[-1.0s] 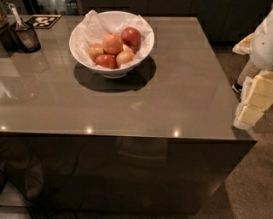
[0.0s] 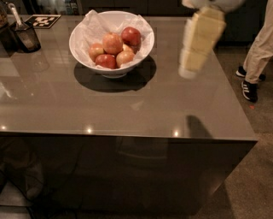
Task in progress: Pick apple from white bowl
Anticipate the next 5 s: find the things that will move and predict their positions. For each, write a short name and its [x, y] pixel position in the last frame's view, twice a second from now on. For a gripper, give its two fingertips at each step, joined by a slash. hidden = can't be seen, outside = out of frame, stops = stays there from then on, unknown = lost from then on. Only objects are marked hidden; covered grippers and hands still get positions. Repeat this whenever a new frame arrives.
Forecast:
robot gripper: [187, 75]/[184, 3] [154, 52]/[154, 0] [143, 45]/[144, 0] [129, 32]/[132, 0] [113, 21]/[116, 0] [111, 25]/[114, 0] [109, 30]/[112, 0] [108, 35]/[111, 2] [110, 42]/[113, 6] [108, 49]/[111, 14] [105, 54]/[108, 21]

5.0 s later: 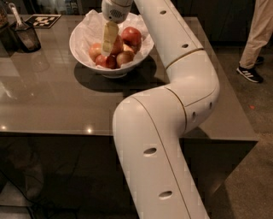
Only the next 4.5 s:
red-yellow apple: [113, 43] [113, 43] [113, 43] [113, 42] [113, 42] [113, 42] [111, 39] [109, 35] [108, 27] [107, 17]
dark red apple: [131, 37] [131, 37] [131, 37] [132, 38] [133, 38] [134, 39] [135, 42] [135, 46] stops
small orange-red apple: [97, 52] [97, 52] [97, 52] [97, 51] [98, 49] [98, 47] [100, 47] [102, 49] stops
robot gripper: [105, 54]/[108, 21] [110, 56]/[113, 23] [111, 60]/[114, 28] [110, 62]/[113, 31] [110, 60]/[113, 34] [109, 58]/[113, 36] [108, 54]/[112, 34] [106, 51]/[111, 31] [105, 41]/[110, 23] [104, 32]/[109, 14]

